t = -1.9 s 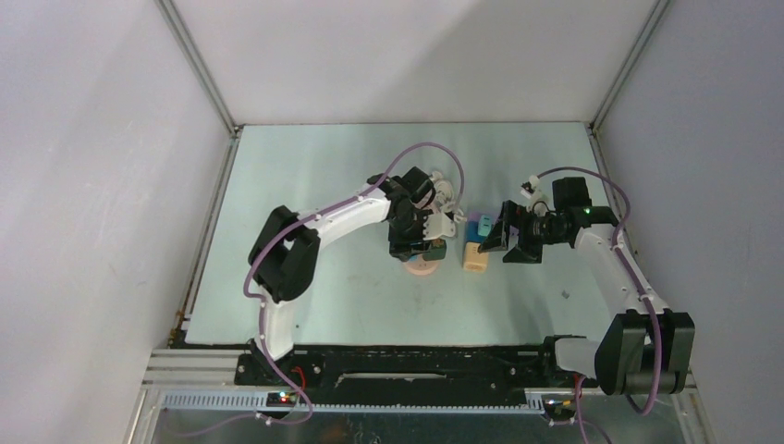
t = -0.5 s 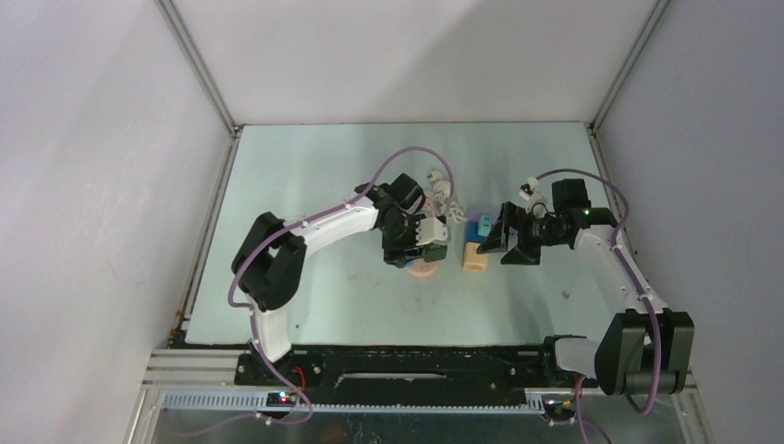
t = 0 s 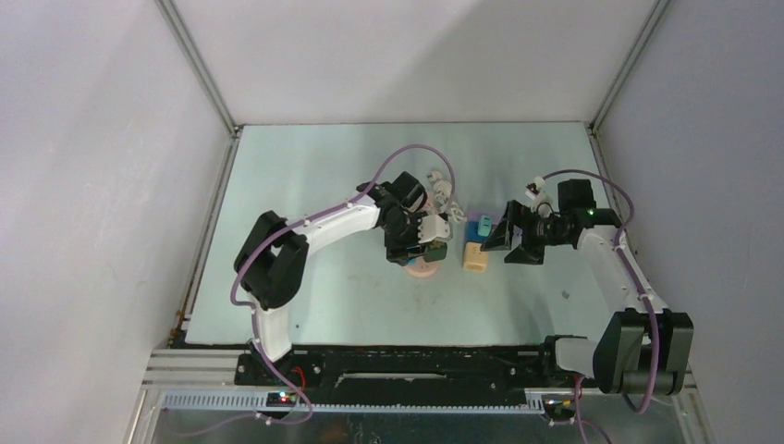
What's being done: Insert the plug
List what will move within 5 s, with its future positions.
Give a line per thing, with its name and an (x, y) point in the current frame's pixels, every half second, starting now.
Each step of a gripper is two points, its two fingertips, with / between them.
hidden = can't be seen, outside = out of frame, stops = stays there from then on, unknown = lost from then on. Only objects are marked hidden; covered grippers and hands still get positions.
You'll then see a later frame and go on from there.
dark green cube plug: (435, 248) (435, 248) (435, 248) (435, 248) (434, 246) (431, 242) (425, 238) stops
bundled white cord: (443, 195) (443, 195) (443, 195) (443, 195) (442, 190) (439, 182) stops
robot's right gripper: (482, 248)/(503, 259) (483, 246)/(504, 258) (473, 253)/(493, 266) (460, 275)/(481, 288) (428, 265)/(447, 279) (415, 254)/(432, 270) (407, 250)/(421, 264) (405, 248)/(415, 259) (409, 247)/(421, 259) (446, 248)/(466, 261) (478, 255)/(498, 271)

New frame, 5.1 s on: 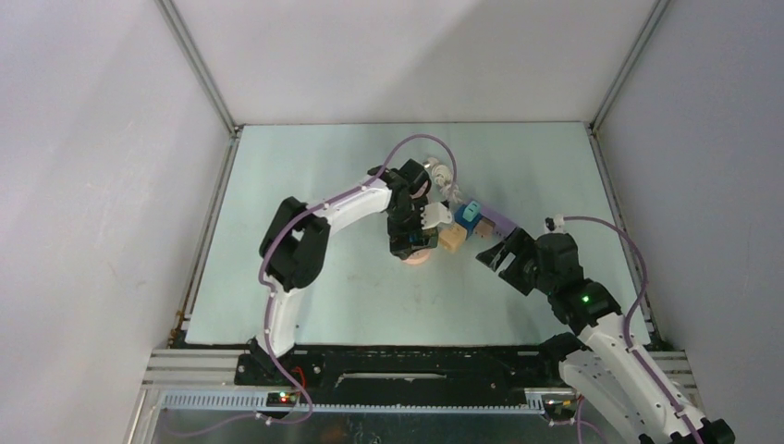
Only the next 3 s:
robot's left gripper: (404, 230)/(406, 258) (405, 230)/(408, 259) (401, 209)/(410, 241) (279, 192)/(314, 201) (271, 238)/(301, 232) (268, 216)/(300, 213) (253, 220)/(286, 212)
robot's right gripper: (478, 256)/(499, 272) (482, 258)/(502, 274) (482, 258)/(505, 274) (509, 227)/(543, 239) (524, 236)/(559, 244) (526, 216)/(561, 222) (526, 215)/(561, 221)

